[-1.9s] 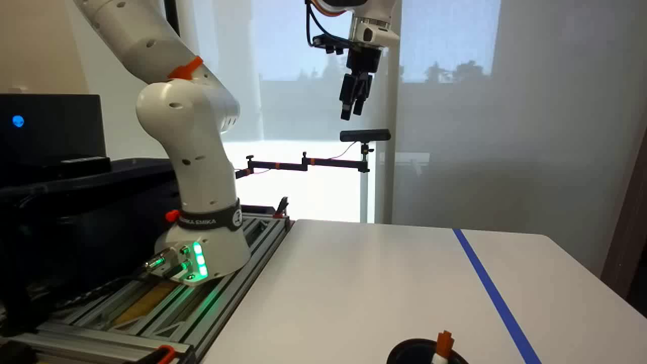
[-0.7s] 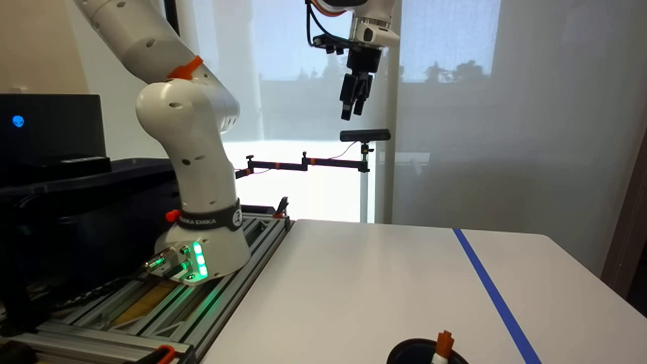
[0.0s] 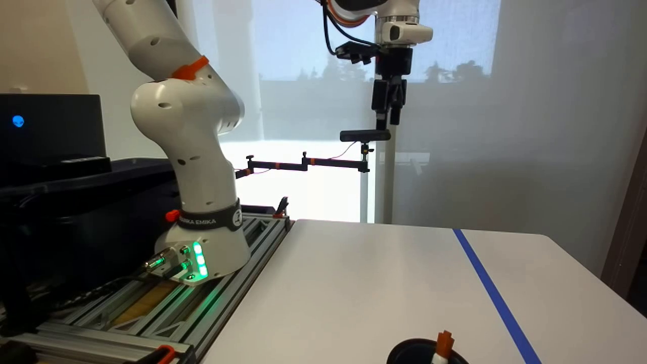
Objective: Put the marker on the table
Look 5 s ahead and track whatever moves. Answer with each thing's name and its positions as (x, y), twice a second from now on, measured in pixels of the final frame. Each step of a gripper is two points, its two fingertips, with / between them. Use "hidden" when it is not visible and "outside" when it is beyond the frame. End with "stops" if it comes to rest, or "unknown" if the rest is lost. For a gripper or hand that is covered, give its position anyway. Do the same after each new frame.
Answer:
gripper: (382, 131)/(394, 126) (402, 137)/(418, 132) (415, 144)/(439, 141) (431, 191)/(467, 183) (428, 227)/(482, 222) (412, 241)/(479, 242) (412, 243)/(475, 243) (415, 249)/(475, 248) (419, 271)/(487, 276) (425, 295)/(502, 312) (422, 315)/(500, 348)

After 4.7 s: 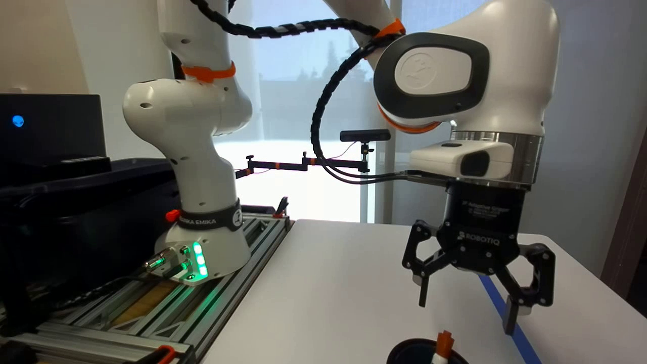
brown and white Expo marker: (441, 355) (441, 355) (441, 355) (442, 356) (443, 357) (440, 351) (437, 344) (441, 318) (452, 289) (461, 276) (457, 299)
gripper: (425, 306)/(504, 330) (420, 318)/(497, 354) (428, 323)/(485, 354) (443, 340)/(461, 350) (433, 339)/(463, 358) (439, 345)/(453, 354) (434, 330)/(448, 338) (440, 279)/(454, 284) (442, 240)/(455, 240) (442, 246)/(452, 243) (437, 272)/(445, 269)

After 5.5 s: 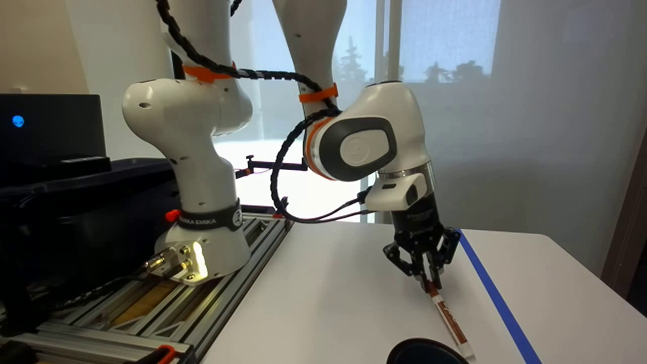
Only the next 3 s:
brown and white Expo marker: (450, 320) (431, 326) (422, 328) stops
gripper: (427, 289)/(435, 287) (407, 301)/(415, 299) (395, 300)/(423, 297) (394, 269)/(440, 268) (405, 268)/(444, 262) stops

